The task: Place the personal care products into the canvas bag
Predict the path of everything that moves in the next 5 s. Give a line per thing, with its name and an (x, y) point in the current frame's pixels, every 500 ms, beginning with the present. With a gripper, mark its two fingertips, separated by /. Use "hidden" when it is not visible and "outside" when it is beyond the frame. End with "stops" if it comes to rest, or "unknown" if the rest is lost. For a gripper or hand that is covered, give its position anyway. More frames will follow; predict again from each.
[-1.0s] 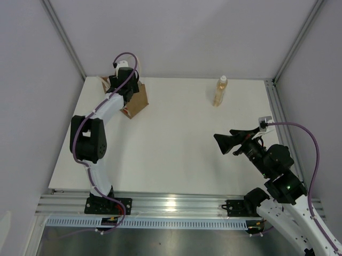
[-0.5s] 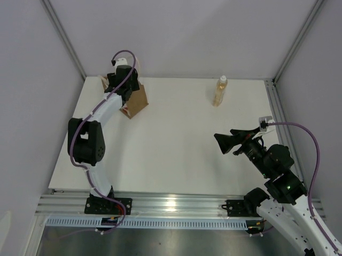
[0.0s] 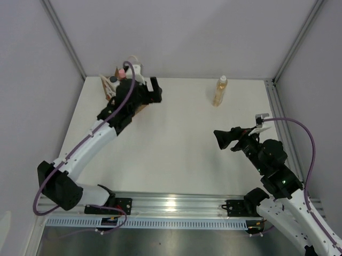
amber bottle with white cap: (220, 91) (220, 91) (220, 91) (220, 91) (219, 93) (186, 121) (179, 130) (179, 130) (179, 130) hidden hidden
robot's left gripper: (142, 91)/(161, 91) (166, 144)/(182, 150) (163, 145)/(176, 150) (162, 143)/(175, 148) (161, 141)/(174, 146) (143, 132)/(160, 134) (137, 131)/(155, 133) (143, 130)/(161, 133) (165, 123)/(184, 126) (173, 122)/(191, 124) (172, 124)/(185, 126)
robot's right gripper: (215, 130)/(231, 128) (223, 102)/(241, 107) (217, 88)/(234, 93) (215, 81)/(229, 83) (216, 85)/(225, 87) (186, 112)/(196, 113) (171, 123)/(186, 123) (177, 95)/(195, 96) (212, 121)/(227, 123) (208, 131)/(222, 131) (207, 130)/(220, 131)

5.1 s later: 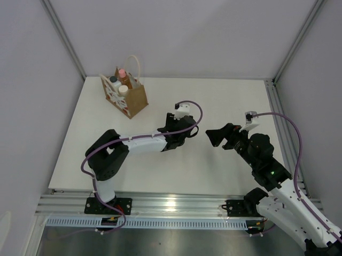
amber bottle with white cap: hidden hidden (153, 114) (149, 109) hidden hidden hidden (132, 89) (133, 92) stops
robot's left gripper: (171, 124)/(185, 126) (172, 121)/(186, 122) (167, 119)/(177, 120) (133, 89)/(144, 88) (119, 62)/(130, 61) (118, 63)/(129, 61) (120, 56)/(130, 56) (120, 67)/(129, 67) (122, 65)/(124, 65) (123, 65)/(142, 61) (153, 118)/(170, 121)

